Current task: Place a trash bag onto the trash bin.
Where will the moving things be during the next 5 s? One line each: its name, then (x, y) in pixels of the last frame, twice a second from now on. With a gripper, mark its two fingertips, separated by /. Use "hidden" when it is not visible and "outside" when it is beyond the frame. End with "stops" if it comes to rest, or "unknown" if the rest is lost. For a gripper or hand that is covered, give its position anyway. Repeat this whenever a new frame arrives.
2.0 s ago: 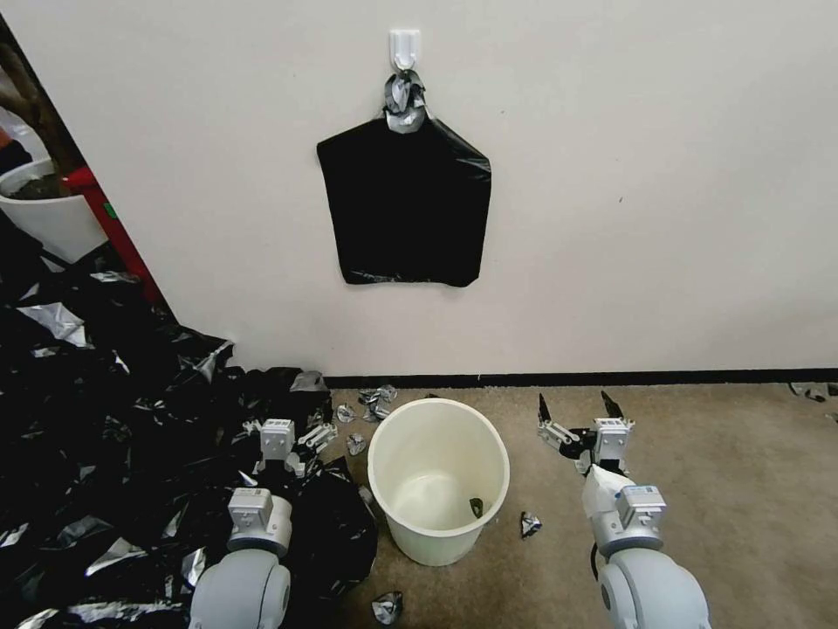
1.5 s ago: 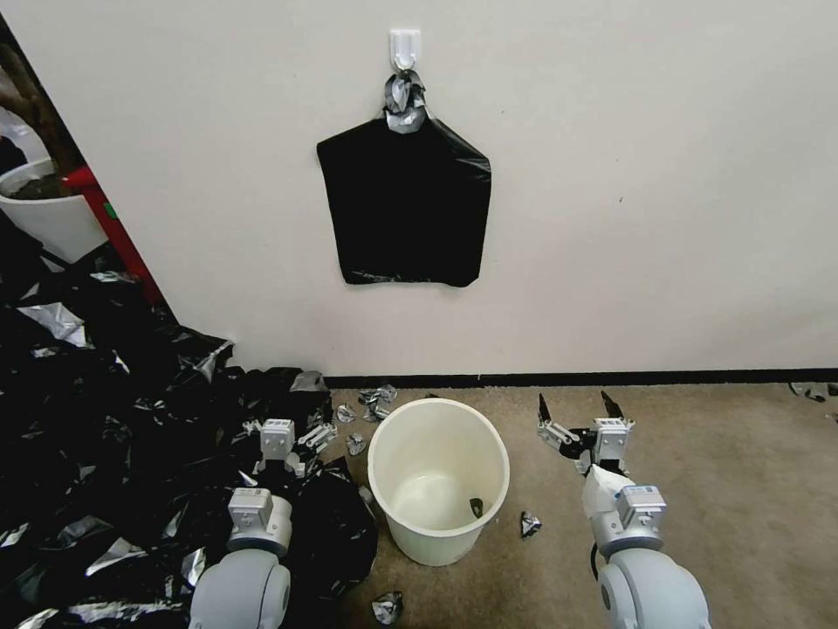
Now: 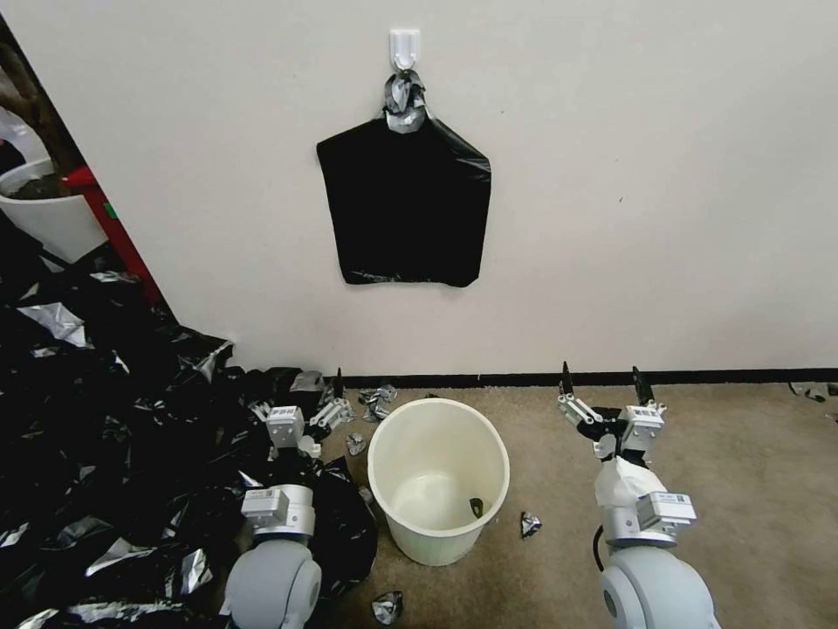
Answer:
robot's left gripper: (281, 378)/(342, 373) (260, 377)/(324, 374) (250, 384)/(315, 381) (244, 390)/(310, 386) (241, 397)/(307, 392) (250, 402)/(315, 397) (253, 404)/(318, 399) (256, 402)/(319, 398) (252, 403)/(316, 399) stops
robot's right gripper: (634, 370)/(566, 364) (542, 314)/(489, 313) (428, 175)/(399, 140) (417, 132)/(387, 93) (399, 108)/(386, 92) (402, 101)/(402, 101) (412, 156)/(412, 156) (416, 216)/(416, 216) (403, 135)/(386, 120) (410, 135)/(377, 107) (415, 126)/(386, 100)

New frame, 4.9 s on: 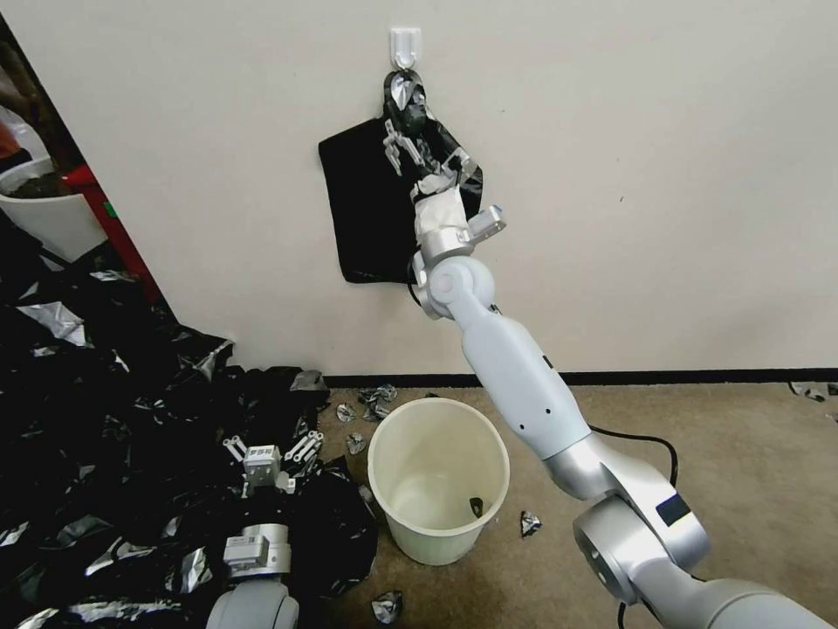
black trash bag: (398, 193) (395, 193) (391, 193) (387, 192) (393, 189) (407, 209) (414, 223) (409, 221) (404, 218) (412, 220) (419, 220)
robot's left gripper: (250, 405)/(313, 401) (250, 407)/(314, 403) (251, 407)/(315, 404) (254, 411)/(317, 408) (255, 412)/(317, 409) (253, 412)/(315, 408) (247, 393)/(309, 387) (280, 275)/(346, 295) (350, 184)/(405, 227) (373, 201)/(404, 226) (390, 214)/(393, 216)
robot's right gripper: (417, 134)/(386, 106) (405, 109)/(386, 91) (402, 102)/(395, 95) (398, 93)/(398, 93) (390, 111)/(390, 111) (378, 221)/(378, 221) (374, 332)/(373, 332) (399, 329)/(399, 329) (404, 285)/(404, 285) (403, 281)/(403, 281) (423, 280)/(420, 283)

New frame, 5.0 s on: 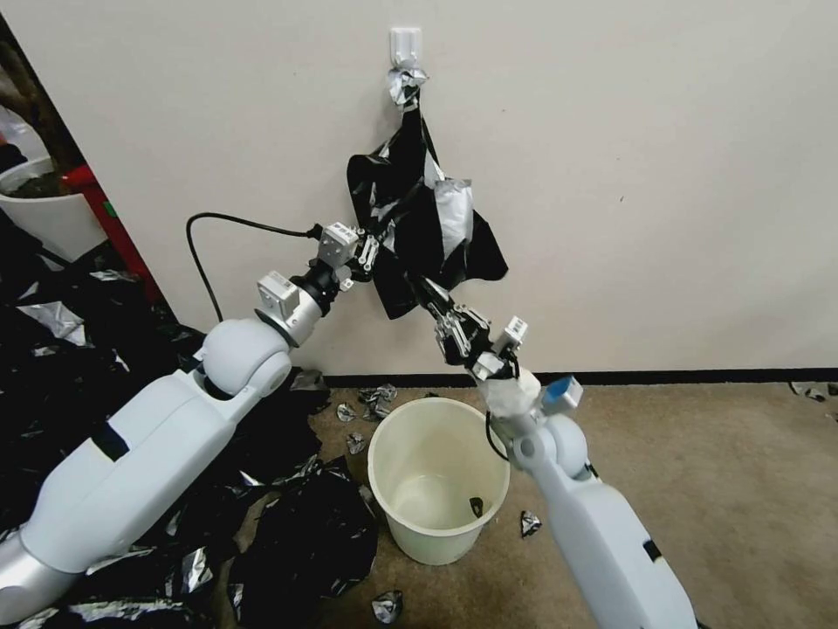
black trash bag: (419, 220) (412, 219) (415, 225) (415, 225) (415, 225) (429, 254) (444, 282) (447, 336) (451, 390) (448, 424) (446, 442)
robot's left gripper: (390, 214)/(393, 216) (390, 216)/(390, 217) (393, 220)/(394, 220) (395, 223)/(395, 223) (394, 222)/(395, 222) (379, 227)/(380, 227) (376, 290)/(377, 290) (382, 282)/(382, 282) (396, 317)/(396, 317) (409, 378)/(409, 379) (398, 413)/(398, 413)
robot's right gripper: (423, 280)/(420, 283) (515, 241)/(491, 241) (473, 254)/(421, 260) (460, 239)/(418, 244) (454, 234)/(441, 236) (461, 266)/(460, 266) (504, 315)/(504, 315) (524, 325)/(524, 325) (533, 340)/(533, 340) (518, 398)/(518, 398) (521, 433)/(521, 433)

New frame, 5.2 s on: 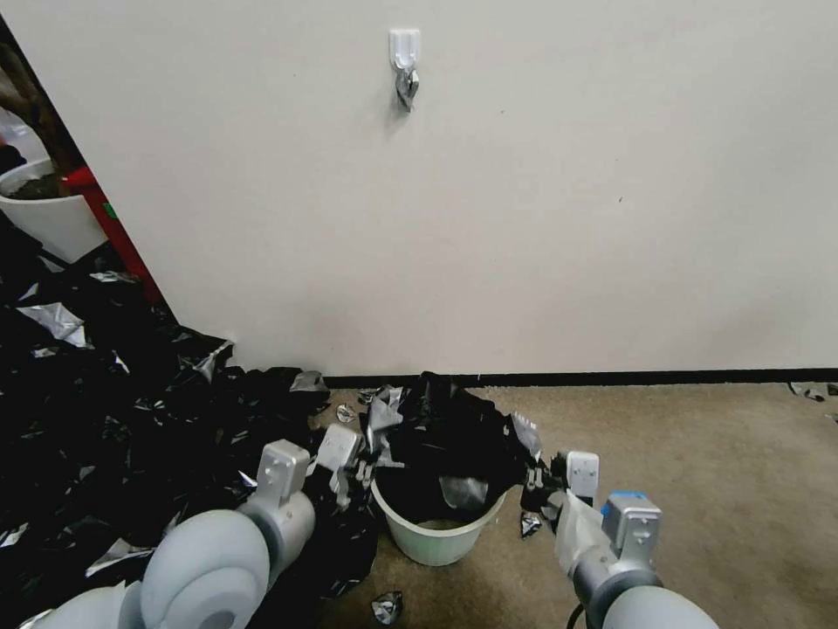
black trash bag: (446, 448) (443, 465) (440, 477) (442, 495) (444, 498) (446, 502) (446, 504) (446, 504) (448, 505) (440, 480) (430, 448)
cream plastic trash bin: (437, 481) (437, 481) (437, 481) (437, 481) (437, 481) (437, 481) (437, 481) (437, 481) (437, 481) (446, 472) (456, 460)
robot's left gripper: (382, 444)/(383, 444) (361, 502)/(361, 502) (353, 516)/(354, 516) (360, 526)/(360, 526) (367, 524)/(368, 524) (324, 526)/(356, 539) (309, 465)/(371, 481) (252, 364)/(318, 361) (233, 349)/(298, 340) (233, 348)/(298, 340) (228, 353)/(292, 343)
robot's right gripper: (523, 449)/(523, 449) (517, 508)/(517, 508) (517, 523)/(516, 523) (521, 525)/(521, 525) (523, 516)/(523, 516) (541, 540)/(507, 547) (547, 441)/(485, 454) (497, 395)/(456, 414) (472, 409)/(446, 424) (466, 419)/(461, 422) (502, 424)/(498, 423)

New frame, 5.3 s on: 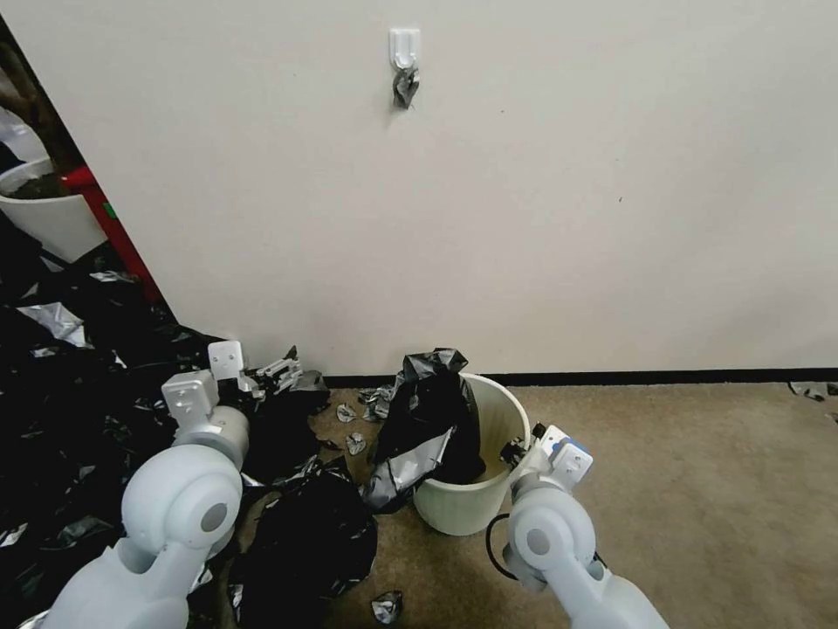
black trash bag: (424, 430) (426, 431) (431, 430) (433, 429) (437, 427) (433, 427) (435, 427) (441, 424) (443, 412) (443, 399) (425, 391)
cream plastic trash bin: (462, 453) (463, 452) (467, 452) (467, 452) (467, 452) (467, 452) (467, 452) (461, 452) (448, 435) (432, 414) (417, 392)
robot's left gripper: (232, 359)/(295, 349) (231, 368)/(293, 357) (235, 368)/(296, 358) (257, 360)/(312, 355) (325, 377)/(374, 378) (393, 394)/(440, 400) (404, 410)/(449, 418) (402, 422)/(422, 426) (394, 427)/(396, 427) (389, 388)/(390, 388) (368, 348)/(370, 348)
robot's right gripper: (522, 441)/(518, 439) (534, 425)/(511, 414) (516, 395)/(465, 391) (507, 417)/(468, 415) (496, 418)/(486, 418) (470, 414)/(470, 414) (471, 411)/(470, 411) (482, 404)/(482, 404) (518, 379)/(518, 379) (537, 417)/(536, 417) (462, 475)/(459, 475)

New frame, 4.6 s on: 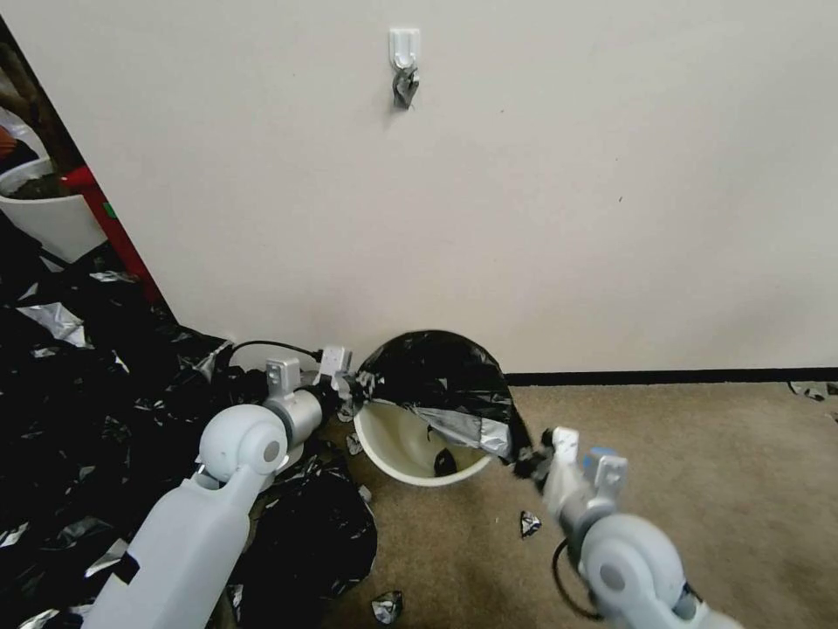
black trash bag: (443, 396) (420, 390) (415, 370) (419, 366) (420, 360) (423, 361) (437, 380) (426, 360) (416, 344) (417, 341) (424, 345)
cream plastic trash bin: (429, 410) (415, 388) (414, 364) (418, 360) (419, 356) (423, 359) (439, 374) (429, 354) (418, 339) (418, 337) (427, 342)
robot's left gripper: (385, 369)/(386, 369) (363, 347)/(364, 347) (360, 342)/(361, 342) (363, 341)/(364, 341) (364, 341)/(366, 341) (369, 341)/(370, 341) (388, 357)/(389, 357) (373, 337)/(374, 337) (363, 326)/(364, 325) (363, 324)/(364, 324) (371, 329)/(372, 329)
robot's right gripper: (516, 437)/(516, 437) (467, 471)/(458, 470) (494, 447)/(452, 457) (474, 421)/(422, 462) (453, 422)/(423, 445) (412, 438)/(409, 441) (378, 469)/(378, 469) (406, 474)/(405, 476) (425, 427)/(399, 461) (434, 413)/(391, 460) (411, 416)/(383, 449)

